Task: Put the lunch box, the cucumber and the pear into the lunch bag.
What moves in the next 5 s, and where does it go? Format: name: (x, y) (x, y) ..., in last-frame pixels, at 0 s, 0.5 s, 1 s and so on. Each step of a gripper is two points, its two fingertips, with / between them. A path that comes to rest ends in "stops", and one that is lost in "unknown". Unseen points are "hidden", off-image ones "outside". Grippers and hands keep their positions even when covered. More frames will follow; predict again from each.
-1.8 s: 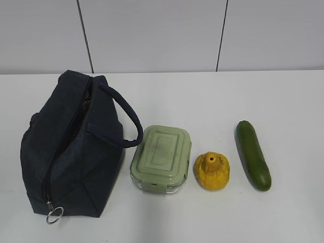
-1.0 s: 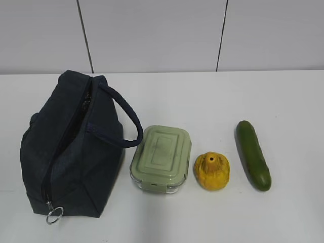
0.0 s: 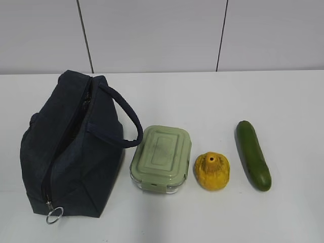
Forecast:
green cucumber: (254, 155) (254, 155) (254, 155) (254, 155) (254, 155) (254, 155) (254, 155) (254, 155) (254, 155) (251, 155) (251, 148)
robot's left gripper: outside outside outside outside/(10, 148) (11, 139)/(29, 142) (38, 139)/(38, 139) stops
robot's right gripper: outside outside outside (322, 156)/outside (302, 147)/outside (282, 142)/(311, 140) (266, 152)/(293, 151) (240, 153)/(270, 148) (240, 150)/(269, 145) (239, 159)/(266, 153) (243, 162)/(259, 159)

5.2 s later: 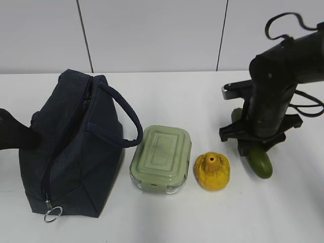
green cucumber: (252, 143) (194, 106) (138, 93) (83, 100) (75, 114) (97, 131) (83, 139) hidden hidden hidden hidden
robot's right gripper: (244, 151)/(260, 148) (200, 108)/(217, 109) (100, 76)/(120, 82) (42, 99)/(64, 104) (82, 137)/(102, 136) (80, 141)/(111, 136) (91, 121)/(123, 110) (164, 112)/(191, 94) (200, 151)/(225, 134) (199, 170)/(223, 154) (214, 165)/(221, 159)

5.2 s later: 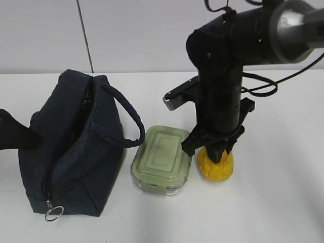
yellow pear: (216, 162) (197, 111) (97, 88) (92, 111) (88, 134) hidden hidden hidden hidden hidden hidden
robot's right gripper: (216, 159)/(222, 153) (202, 105)/(210, 101) (107, 80)/(117, 75) (70, 84)/(80, 79) (93, 129)/(101, 124) (74, 138)/(103, 119) (101, 81)/(132, 68) (159, 120)/(183, 119) (176, 127)/(196, 137) (178, 147)/(197, 158) (175, 142)/(192, 156)

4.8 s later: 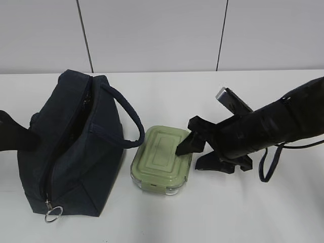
green-lidded lunch box: (163, 160) (162, 159) (161, 159) (157, 160) (170, 123) (154, 63) (62, 51) (90, 106) (109, 133) (97, 134) (91, 135)
navy lunch bag: (72, 145) (72, 145) (72, 145) (72, 145) (72, 145) (72, 145) (72, 145) (75, 145) (79, 145) (76, 144) (75, 144)
robot's right gripper: (179, 153)/(197, 166) (175, 141)/(192, 155) (172, 156)/(189, 168) (171, 161)/(181, 168) (184, 141)/(195, 145) (176, 67)/(187, 74) (82, 51)/(98, 56) (102, 105)/(117, 105) (119, 129)/(133, 128) (88, 125)/(108, 122) (76, 116)/(100, 112)

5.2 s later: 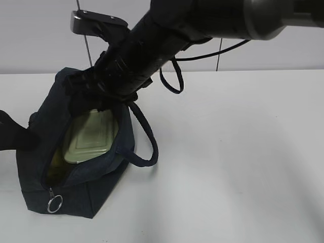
robot's left gripper: (34, 141)/(34, 141) (34, 141)/(34, 141) (26, 137)/(40, 142) outside/(19, 110) outside/(12, 110) outside/(12, 114) outside outside outside outside outside
robot's right gripper: (72, 112)/(97, 107) (101, 95)/(121, 88) (134, 84)/(151, 74) (135, 60)/(151, 51) (159, 123)/(173, 113) (155, 114)/(170, 104) (120, 171)/(134, 154) (106, 214)/(121, 194) (83, 227)/(100, 202) (65, 232)/(90, 202) (57, 231)/(85, 203)

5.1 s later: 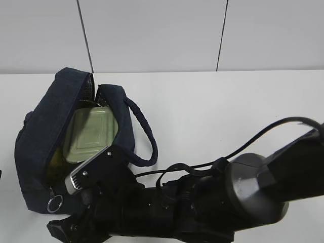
robot's right gripper: (55, 229)/(83, 201) outside/(63, 220) (36, 239)/(65, 209) (42, 233)/(71, 205) (39, 234)/(67, 206) (37, 237)/(65, 207) (44, 236)/(67, 209) (48, 229)/(68, 205) (54, 225)/(68, 208) (57, 219)/(67, 208) (67, 206)/(67, 206)

